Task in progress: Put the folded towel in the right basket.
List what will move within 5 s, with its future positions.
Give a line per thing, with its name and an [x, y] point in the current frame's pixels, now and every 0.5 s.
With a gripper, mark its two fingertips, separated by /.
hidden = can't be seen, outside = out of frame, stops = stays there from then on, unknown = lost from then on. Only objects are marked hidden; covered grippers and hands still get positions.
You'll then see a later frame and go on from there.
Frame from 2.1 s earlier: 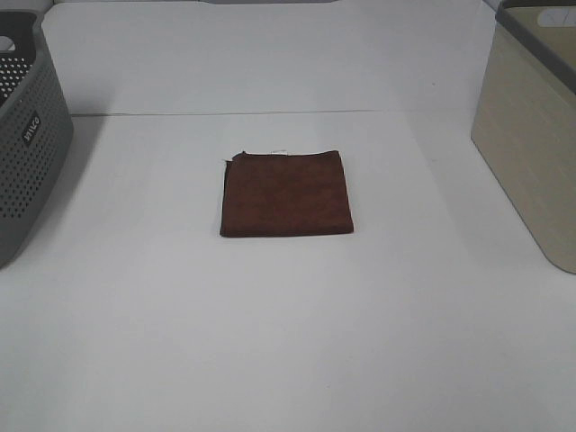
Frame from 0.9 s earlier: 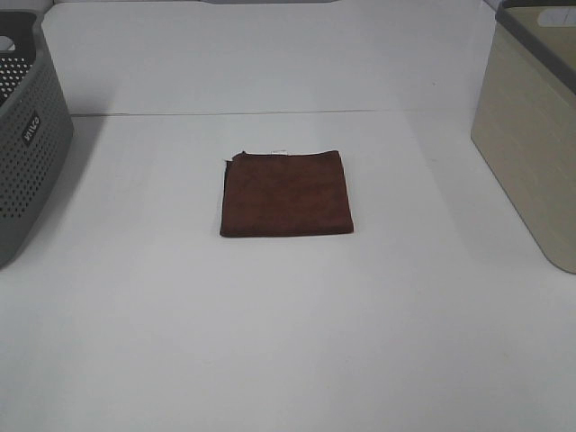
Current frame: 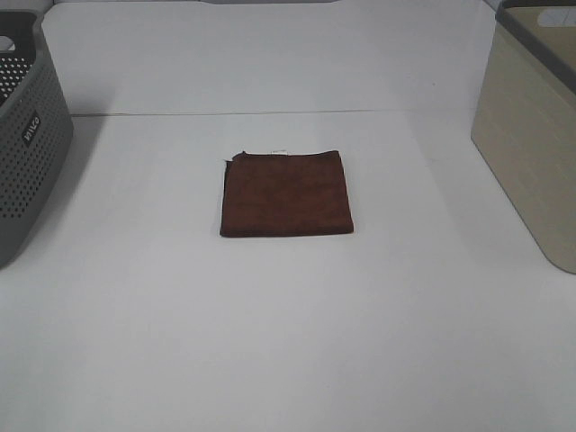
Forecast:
folded brown towel: [286, 195] [286, 195] [286, 195] [286, 195] [286, 195] [286, 195] [286, 195] [286, 195] [286, 195] [281, 192] [273, 188]
black robot gripper: outside outside outside outside outside outside [425, 105]/[490, 109] [325, 165]/[379, 170] [310, 188]/[359, 196] [305, 182]/[341, 190] [301, 169]/[320, 173]

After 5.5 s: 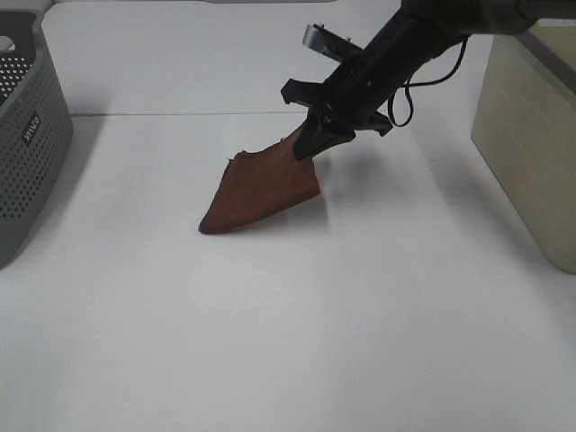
folded brown towel: [265, 185] [315, 130] [405, 47] [481, 30] [534, 42] [563, 49] hidden hidden hidden hidden hidden
black robot gripper: [297, 156]/[301, 158] [320, 76]/[324, 79] outside outside outside outside outside outside outside outside outside

